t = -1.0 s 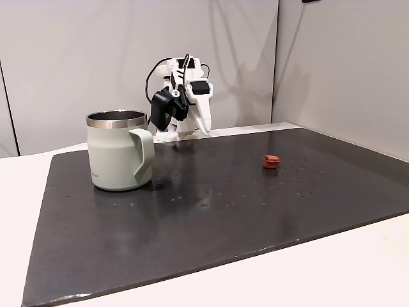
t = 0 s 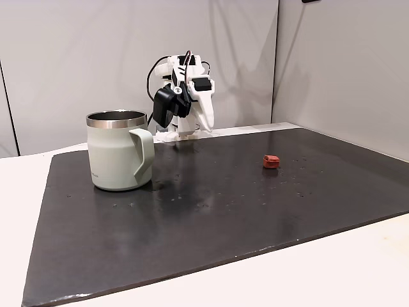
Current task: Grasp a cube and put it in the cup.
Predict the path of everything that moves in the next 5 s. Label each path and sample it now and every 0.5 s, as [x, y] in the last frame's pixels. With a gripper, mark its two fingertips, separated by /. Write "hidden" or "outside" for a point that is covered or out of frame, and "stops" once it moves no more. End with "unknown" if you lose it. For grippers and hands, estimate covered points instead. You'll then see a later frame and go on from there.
gripper: [210, 131]/[210, 131] [220, 107]/[220, 107] [239, 100]/[239, 100] [253, 107]/[253, 107] [271, 121]/[271, 121] [279, 131]/[279, 131] [274, 138]/[274, 138] [269, 141]/[276, 145] [268, 147]/[274, 154] [270, 157]/[279, 165] [267, 162]/[275, 171]

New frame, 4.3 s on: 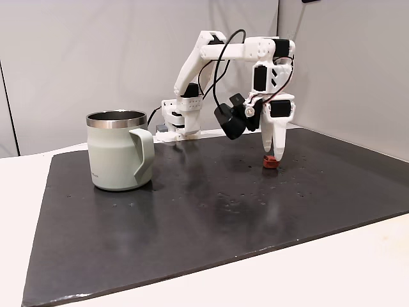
small red cube: [271, 162] [269, 161] [267, 161] [267, 155] [276, 123] [272, 80] [238, 83] [194, 90] [150, 97] [123, 101] hidden
gripper: [270, 153]/[278, 161] [267, 161]/[276, 170] [267, 162]/[272, 167] [265, 161]/[268, 165] [276, 128]/[279, 129] [273, 85]/[275, 83] [233, 87]/[234, 85] [161, 95]/[156, 94] [125, 107]/[119, 106] [122, 107]/[111, 105] [122, 108]/[107, 105]

